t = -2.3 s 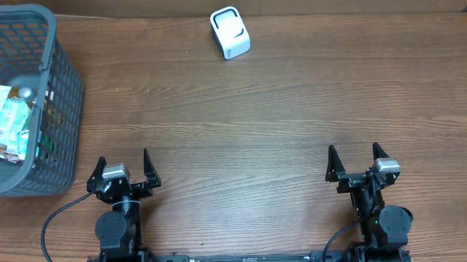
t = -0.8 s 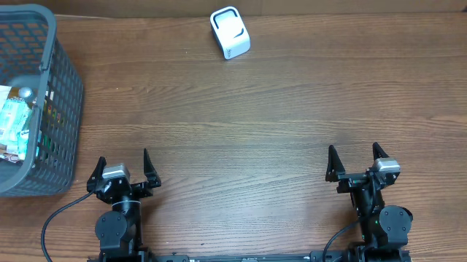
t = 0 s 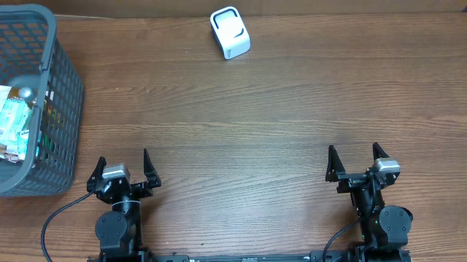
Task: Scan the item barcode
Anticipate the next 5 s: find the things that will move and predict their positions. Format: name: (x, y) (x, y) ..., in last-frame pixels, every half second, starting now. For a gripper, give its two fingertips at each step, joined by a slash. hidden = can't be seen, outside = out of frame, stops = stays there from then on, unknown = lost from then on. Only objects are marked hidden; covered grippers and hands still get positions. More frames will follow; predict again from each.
robot's left gripper: (105, 158)/(145, 150) (105, 158)/(145, 150) (105, 158)/(145, 150) (105, 158)/(145, 150) (105, 158)/(145, 150) (105, 158)/(145, 150) (103, 156)/(143, 148) (100, 141)/(149, 144) (72, 160)/(136, 170) (43, 194)/(121, 205) (12, 231)/(111, 240)

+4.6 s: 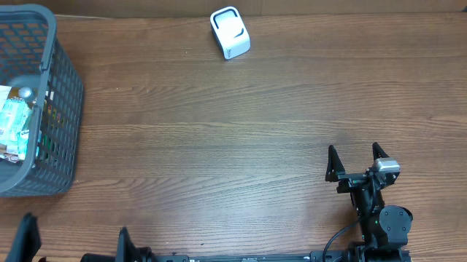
robot's left gripper: (30, 207)/(117, 220) (16, 213)/(111, 225) (61, 72)/(122, 76) (52, 62)/(105, 54) outside/(8, 65) outside/(13, 111) (5, 151)/(35, 125) (23, 158)/(52, 135) (27, 158)/(56, 136) (39, 152)/(57, 138) outside

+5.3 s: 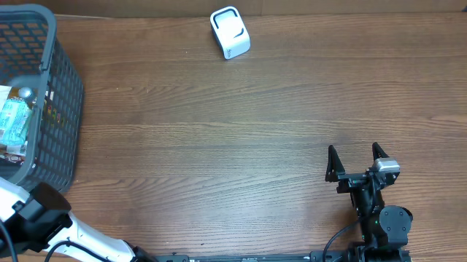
teal tissue pack: hidden hidden hidden (217, 93) hidden (270, 143) (273, 146) (276, 148) hidden hidden hidden
small white jar with green lid: hidden hidden hidden (226, 105) (261, 138) (268, 147) (271, 151) (274, 156) stops
robot's left gripper: outside (18, 58)/(43, 41) (130, 52)/(161, 46) (216, 90)/(243, 88) (249, 126)/(272, 126) (259, 139)/(281, 140) (260, 147)/(291, 150) (264, 141)/(299, 148) (264, 145)/(294, 154) (264, 148)/(298, 158) (264, 148)/(297, 159)

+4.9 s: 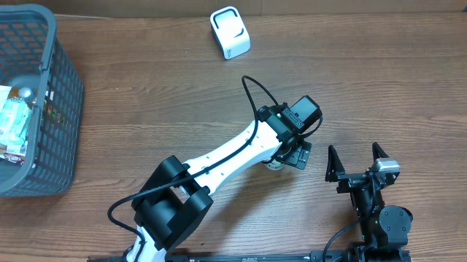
robot's left gripper: (264, 148)/(298, 159) (262, 142)/(294, 157) (265, 147)/(291, 159) (268, 151)/(292, 160) (266, 151)/(292, 161) (266, 152)/(290, 160) (269, 155)/(291, 160) (259, 142)/(288, 148) (178, 52)/(223, 57) (21, 35)/(74, 23) outside

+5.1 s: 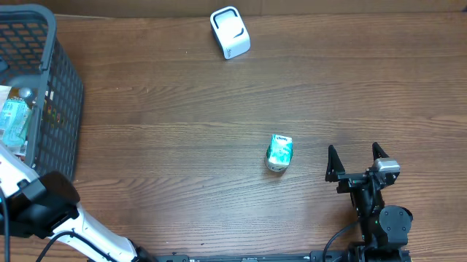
yellow bottle with silver cap: (42, 106) (42, 106) (42, 106) (42, 106) (42, 106) (35, 99) (10, 59) (39, 22) (182, 66) (296, 102) hidden
robot's left gripper: outside (0, 106)/(36, 86) (22, 111)/(53, 96) (26, 109)/(51, 97) (32, 108)/(55, 98) (37, 107)/(51, 101) outside (18, 14)/(39, 10) (201, 39)/(216, 43) (299, 99)/(311, 106) (311, 114)/(324, 117)

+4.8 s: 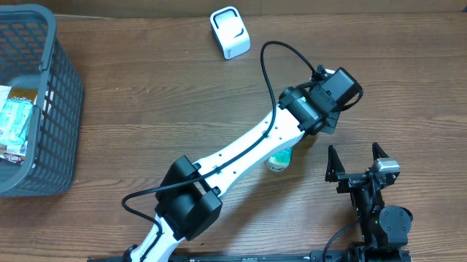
robot's left gripper: (310, 110)/(323, 113) (308, 114)/(322, 117) (298, 111)/(330, 117) (289, 93)/(326, 99) (246, 96)/(283, 102) (254, 127)/(271, 132) (262, 154)/(278, 157) (267, 152)/(280, 154) (269, 152)/(278, 153) (275, 153)/(275, 153) (273, 143)/(273, 143)

